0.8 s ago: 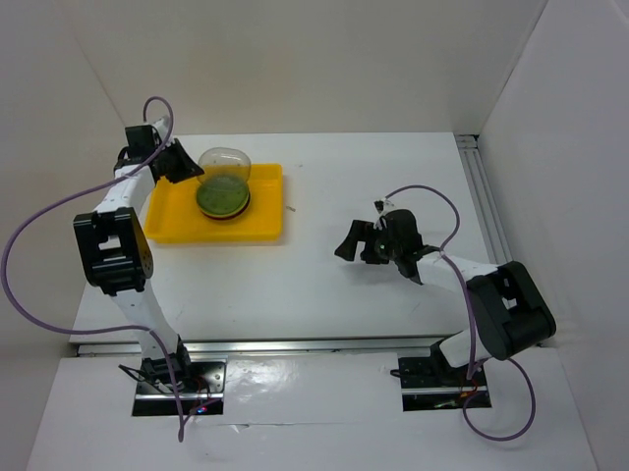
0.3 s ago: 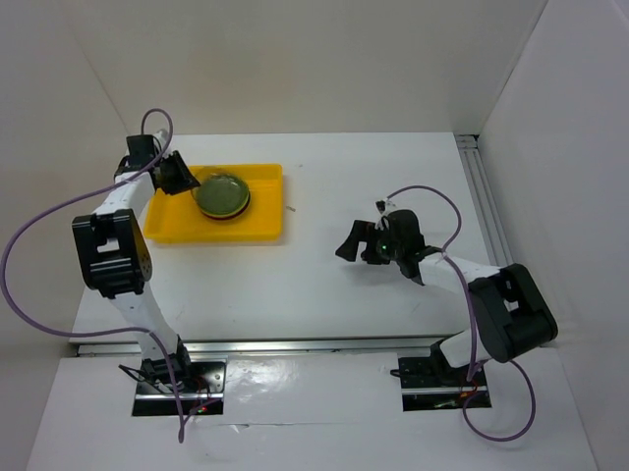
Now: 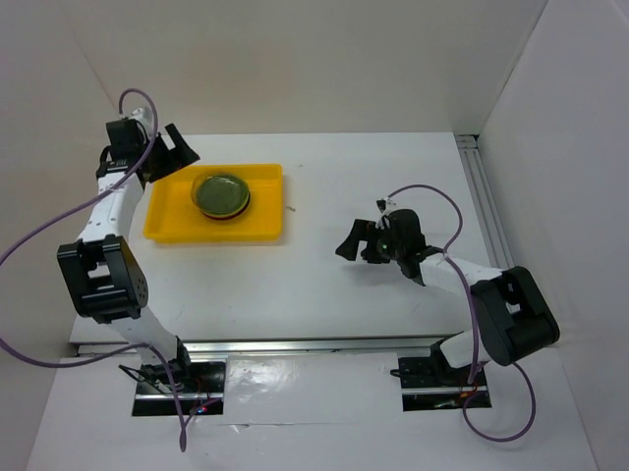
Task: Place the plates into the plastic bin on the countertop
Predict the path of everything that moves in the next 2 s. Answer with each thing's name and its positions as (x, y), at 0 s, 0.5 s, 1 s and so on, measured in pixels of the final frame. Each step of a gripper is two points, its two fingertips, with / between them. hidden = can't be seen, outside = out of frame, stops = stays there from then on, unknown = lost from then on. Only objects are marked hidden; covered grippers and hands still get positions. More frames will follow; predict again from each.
robot's left gripper: (171, 169)/(197, 156) (175, 182)/(204, 167) (188, 234)/(220, 231) (194, 253)/(226, 253) (193, 253)/(225, 253)
robot's right gripper: (337, 250)/(361, 252) (340, 247)/(366, 248) (365, 221)/(399, 218) (389, 232)/(424, 233) (390, 233)/(426, 235)

